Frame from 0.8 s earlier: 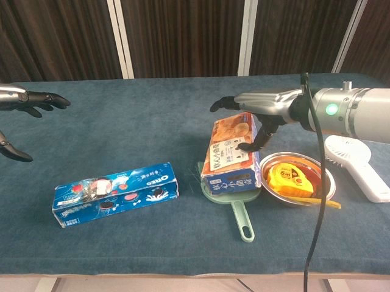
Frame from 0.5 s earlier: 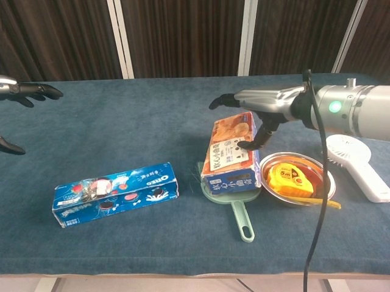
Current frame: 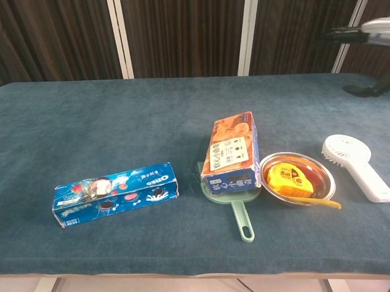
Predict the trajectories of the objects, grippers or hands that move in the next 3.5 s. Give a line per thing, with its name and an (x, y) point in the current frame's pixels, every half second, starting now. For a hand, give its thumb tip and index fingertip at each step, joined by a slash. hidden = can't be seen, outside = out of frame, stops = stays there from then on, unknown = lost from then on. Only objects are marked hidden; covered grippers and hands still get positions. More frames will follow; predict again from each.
right robot hand: (344, 88)/(316, 43) (389, 140)/(361, 113) (389, 161)/(362, 142) (389, 175)/(366, 162) (389, 178)/(369, 166) (389, 176)/(367, 163) (389, 170)/(367, 156) outside

